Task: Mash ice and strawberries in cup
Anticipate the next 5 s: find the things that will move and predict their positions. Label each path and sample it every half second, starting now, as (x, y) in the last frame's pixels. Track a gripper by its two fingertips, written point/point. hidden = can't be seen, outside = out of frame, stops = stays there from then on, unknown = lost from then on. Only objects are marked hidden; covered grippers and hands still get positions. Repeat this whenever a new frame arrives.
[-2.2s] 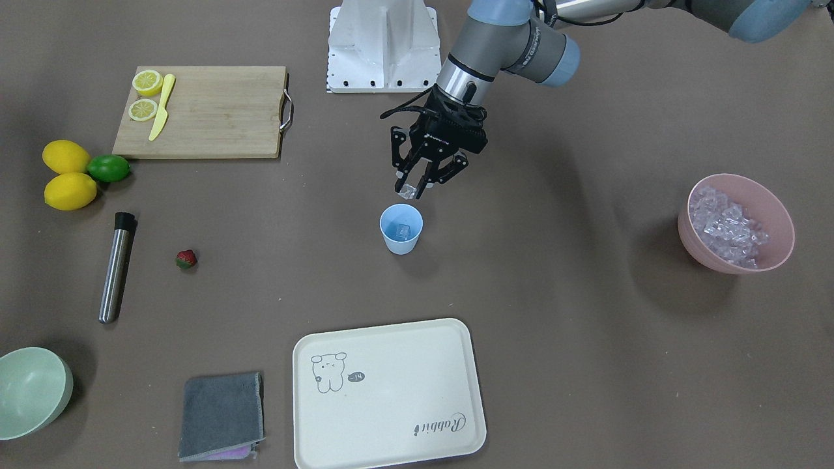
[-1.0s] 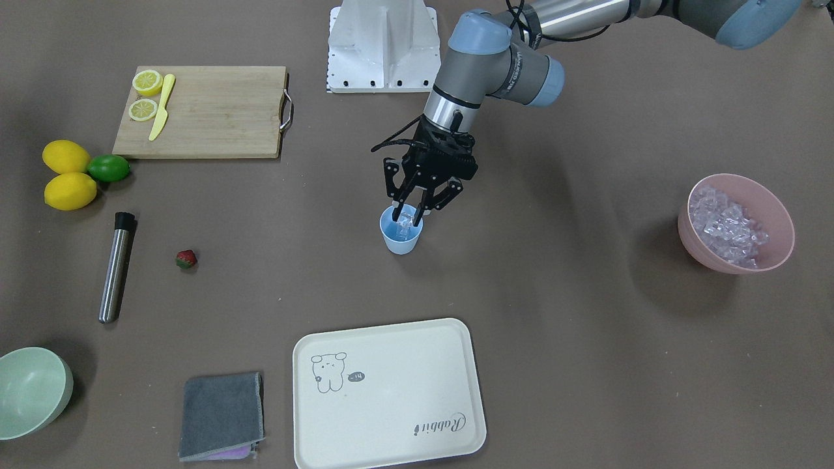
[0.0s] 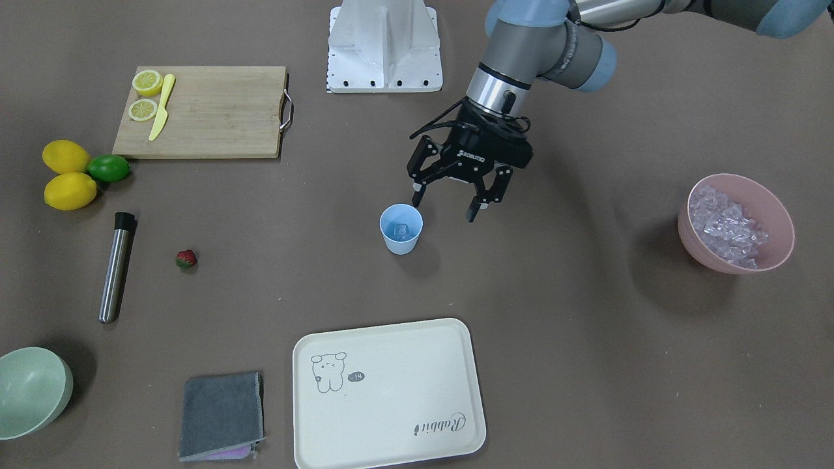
red strawberry: (186, 259) (186, 259) (186, 259) (186, 259) (186, 259) (186, 259) (187, 259) (188, 259) (245, 246) (315, 230) (382, 215)
robot's left gripper: (466, 220)/(417, 206) (605, 252)/(549, 243) (705, 258)/(648, 251) (719, 259)/(662, 252) (720, 257)/(663, 250) (720, 257)/(663, 249) (720, 255)/(662, 247) (719, 255)/(661, 247) (718, 254)/(661, 246) (715, 259)/(657, 251) (714, 263)/(657, 256)
robot's right gripper: outside outside (54, 268)/outside (178, 267)/(124, 287) (194, 254)/(145, 272) (210, 244)/(165, 262) (211, 248)/(169, 264) (202, 254)/(181, 263) (214, 256)/(197, 264) (325, 226)/(308, 234) (394, 213)/(378, 221)

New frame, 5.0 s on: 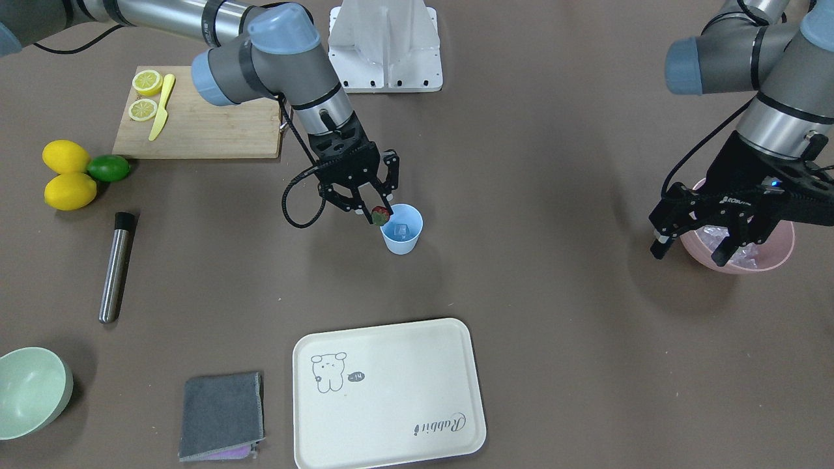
red strawberry: (380, 215) (399, 222) (400, 227) (399, 231) stops
robot's left gripper: (714, 263)/(657, 256) (714, 264)/(657, 257) (713, 266)/(656, 259) (710, 266)/(652, 258) (714, 268)/(654, 260) (722, 269)/(661, 259) (737, 271)/(673, 259) (745, 273)/(680, 261) (742, 272)/(678, 259) (740, 271)/(675, 258) (735, 269)/(671, 255)
robot's right gripper: (392, 213)/(376, 221) (412, 219)/(396, 226) (421, 209)/(384, 226) (392, 216)/(344, 233) (242, 250)/(184, 256) (112, 269)/(51, 270) (120, 298)/(64, 300) (128, 296)/(74, 300) (134, 294)/(81, 300) stops

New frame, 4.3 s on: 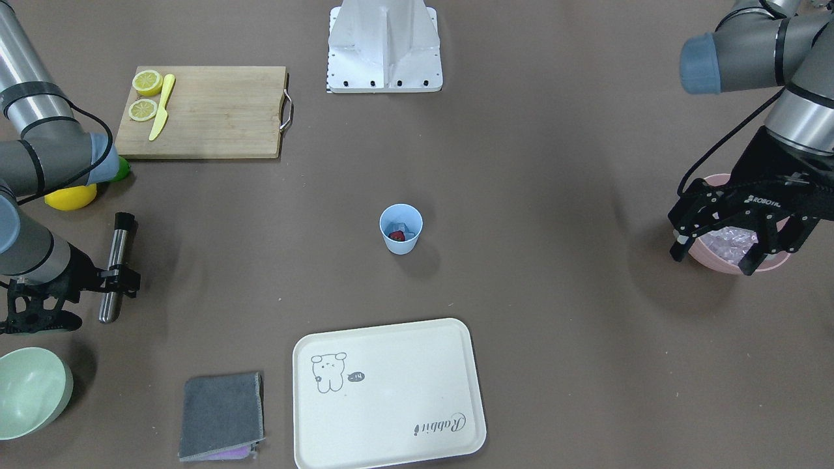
steel muddler with black tip: (116, 267) (115, 267) (114, 267) (124, 262) (143, 252) (163, 242) (208, 227) (281, 207) (354, 187) (393, 190) (396, 196)
robot's left gripper: (741, 272)/(676, 258) (737, 271)/(673, 257) (733, 268)/(670, 254) (734, 269)/(670, 254) (779, 274)/(711, 261) outside/(824, 249) outside outside outside stops
robot's right gripper: (135, 294)/(82, 300) (132, 296)/(84, 301) (124, 297)/(96, 301) (120, 300)/(103, 302) (120, 299)/(103, 302) (154, 280)/(136, 286) (227, 241)/(209, 253) (298, 233)/(280, 245) (383, 192)/(366, 205) (414, 187)/(400, 200) (414, 184)/(400, 198)

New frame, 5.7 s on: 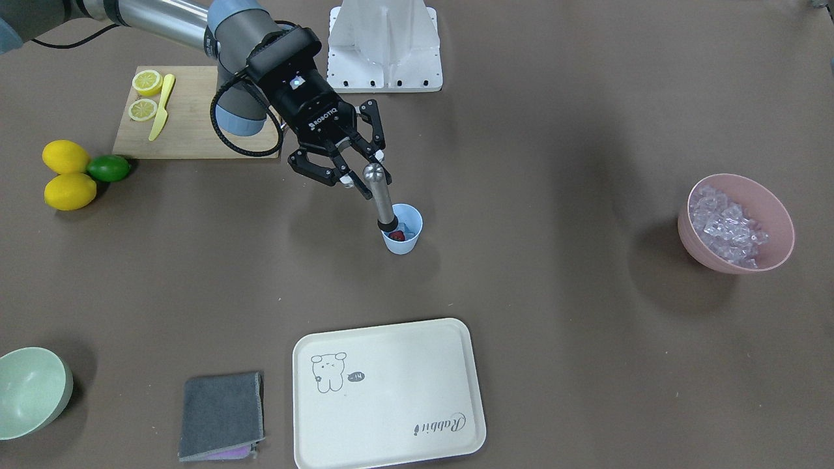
steel muddler with black tip: (380, 198) (389, 194) (398, 190) (400, 194) (405, 192) (411, 191) (417, 189) (411, 196) (405, 203) (399, 210) (404, 202)
robot's right gripper: (392, 182)/(375, 195) (406, 170)/(391, 181) (411, 175)/(395, 185) (414, 181)/(399, 191) (415, 184)/(401, 193) (414, 189)/(400, 198) (430, 176)/(416, 186) (431, 172)/(415, 182) (419, 189)/(403, 198) (412, 200)/(398, 208) (422, 191)/(407, 200)

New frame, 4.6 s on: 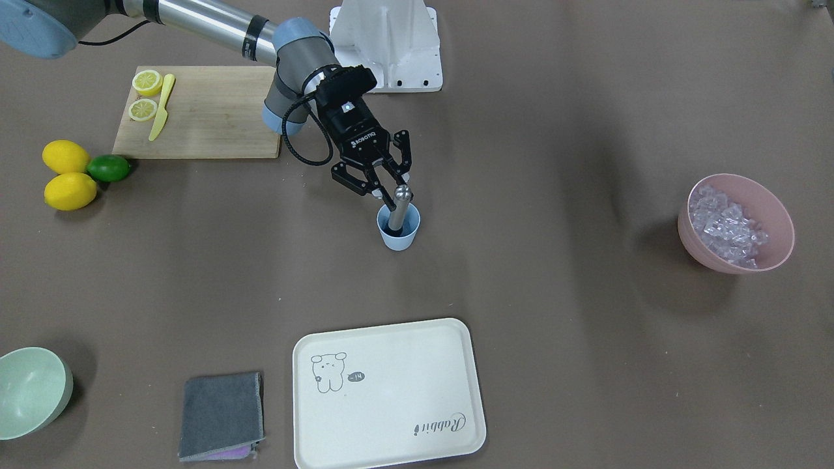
steel muddler with black tip: (399, 211) (404, 201) (407, 195) (308, 239) (194, 282) (110, 307) (96, 288) (91, 274) (102, 268) (112, 262) (117, 264)
robot's right gripper: (413, 200)/(398, 209) (424, 188)/(409, 198) (420, 177)/(402, 188) (330, 270)/(308, 277) (174, 358)/(150, 363) (113, 338)/(91, 341) (103, 325)/(84, 327) (105, 304)/(88, 306) (125, 292)/(109, 295) (123, 293)/(107, 295) (124, 298)/(77, 299)

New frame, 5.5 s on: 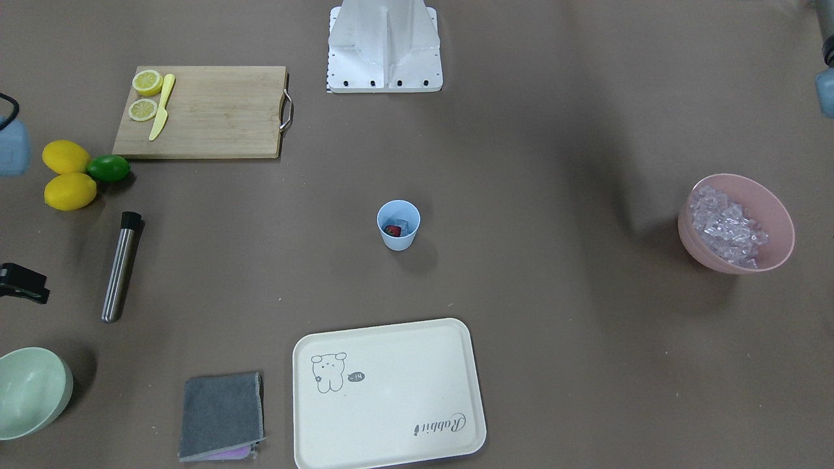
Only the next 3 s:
robot's right gripper: (47, 299)/outside outside outside outside stops

